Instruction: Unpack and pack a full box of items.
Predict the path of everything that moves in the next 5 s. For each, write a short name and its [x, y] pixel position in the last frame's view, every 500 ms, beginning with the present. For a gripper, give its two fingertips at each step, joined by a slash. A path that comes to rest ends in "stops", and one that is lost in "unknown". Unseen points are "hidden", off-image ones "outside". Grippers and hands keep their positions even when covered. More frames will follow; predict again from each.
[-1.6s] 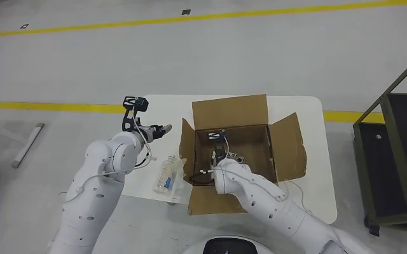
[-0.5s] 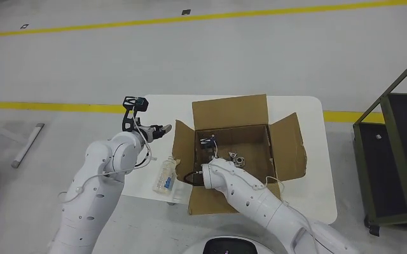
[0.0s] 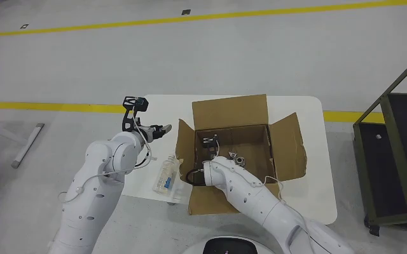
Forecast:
white spray bottle: hidden hidden hidden hidden [222, 157] [231, 151] [240, 145] [287, 140] [344, 136] [327, 164] [307, 185]
robot's right gripper: [208, 164]/[224, 162] [207, 166]/[222, 164] [210, 164]/[220, 163] [210, 153]/[220, 152] [220, 153]/[231, 152] [219, 150]/[230, 148] [232, 138]/[244, 138] [236, 135]/[248, 135] [331, 119]/[344, 124] [321, 162]/[336, 164] [300, 177]/[313, 178]

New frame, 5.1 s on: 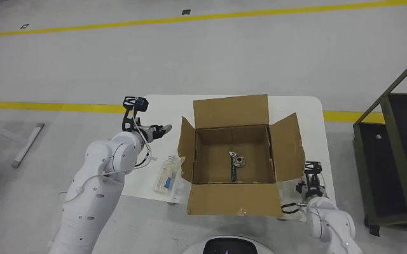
robot's left gripper: [137, 124]/[173, 127] [137, 124]/[173, 127] [137, 124]/[173, 127] [137, 124]/[173, 127] [137, 124]/[173, 127] [137, 124]/[173, 127] [131, 123]/[167, 124] [122, 119]/[159, 122] stops
robot's right gripper: [299, 179]/[312, 180] [298, 186]/[311, 187] [287, 185]/[322, 187] [321, 146]/[348, 152] [292, 130]/[293, 130] [243, 144]/[243, 144] [243, 147]/[243, 147] [235, 153]/[236, 153] [239, 153]/[239, 153] [235, 154]/[239, 153] [232, 158]/[245, 154]

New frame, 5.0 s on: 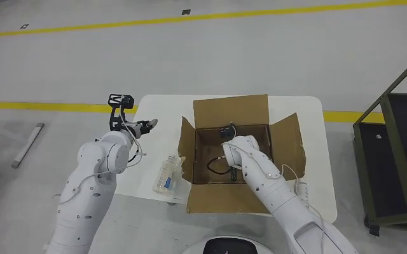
round metal flange: hidden hidden hidden hidden hidden [253, 134] [290, 124] [331, 153] [325, 186] [317, 193] [315, 195]
robot's right gripper: [232, 158]/[245, 154] [232, 162]/[246, 158] [233, 162]/[244, 159] [231, 156]/[237, 154] [236, 144]/[242, 143] [245, 140]/[252, 139] [280, 117]/[287, 117] [345, 150]/[353, 153] [321, 186]/[328, 188] [314, 192]/[322, 194] [308, 191]/[326, 195]

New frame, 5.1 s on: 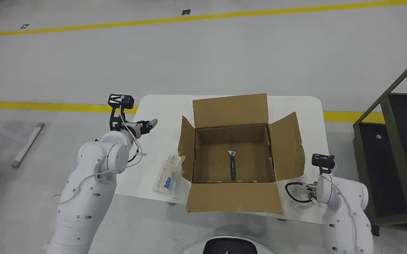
robot's right gripper: [310, 188]/[327, 192] [349, 141]/[349, 141] [265, 128]/[266, 128] [238, 154]/[238, 154] [238, 157]/[241, 155] [228, 162]/[240, 159] [228, 165]/[241, 162] [227, 165]/[240, 164] [230, 165]/[238, 164] [230, 160]/[232, 160] [230, 154]/[231, 154]

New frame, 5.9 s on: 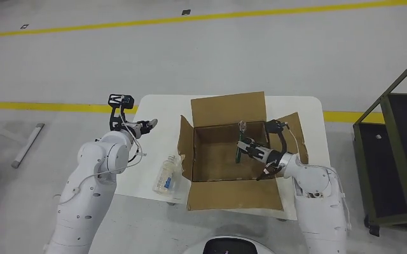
green-handled adjustable wrench: [240, 142] [255, 129] [280, 122] [352, 134] [333, 151] [314, 163] [311, 165] stops
robot's left gripper: [122, 119]/[159, 122] [122, 119]/[159, 122] [122, 119]/[159, 122] [122, 119]/[159, 122] [122, 119]/[159, 122] [122, 119]/[159, 122] [122, 119]/[159, 122] [122, 119]/[159, 122] [122, 119]/[159, 122] [122, 119]/[159, 122] [132, 153]/[162, 166]
robot's right gripper: [237, 144]/[238, 144] [236, 144]/[236, 144] [278, 118]/[279, 118] [346, 135]/[347, 136] [320, 156]/[322, 156] [312, 163]/[314, 163] [307, 166]/[317, 166] [305, 146]/[323, 147] [314, 126]/[314, 126] [318, 124]/[319, 124] [318, 123]/[318, 123]

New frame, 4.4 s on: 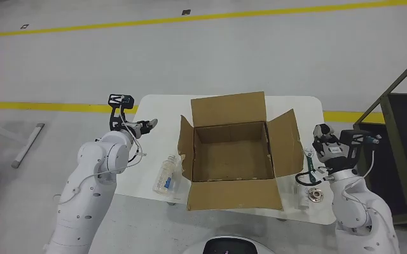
open cardboard box: [235, 151] [235, 151] [235, 151] [235, 151] [235, 151] [235, 151] [235, 151] [235, 151] [226, 152] [219, 152] [214, 153]
clear plastic water bottle: [166, 175] [166, 175] [166, 175] [166, 175] [166, 174] [165, 173] [162, 166] [157, 157] [150, 150] [147, 143] [150, 118]
robot's left gripper: [122, 119]/[159, 122] [130, 143]/[163, 154] [132, 157]/[161, 172] [140, 168]/[166, 179] [145, 171]/[169, 184] [149, 171]/[170, 183] [157, 170]/[169, 179] [151, 159]/[164, 165] [143, 153]/[158, 157] [143, 150]/[158, 154] [138, 118]/[155, 123]
robot's right gripper: [315, 125]/[315, 125] [318, 124]/[319, 124] [317, 124]/[317, 124] [317, 127]/[317, 127] [318, 131]/[318, 131] [315, 132]/[315, 132] [310, 133]/[310, 133] [290, 132]/[305, 133] [267, 143]/[286, 143] [272, 141]/[272, 141] [268, 142]/[268, 142]

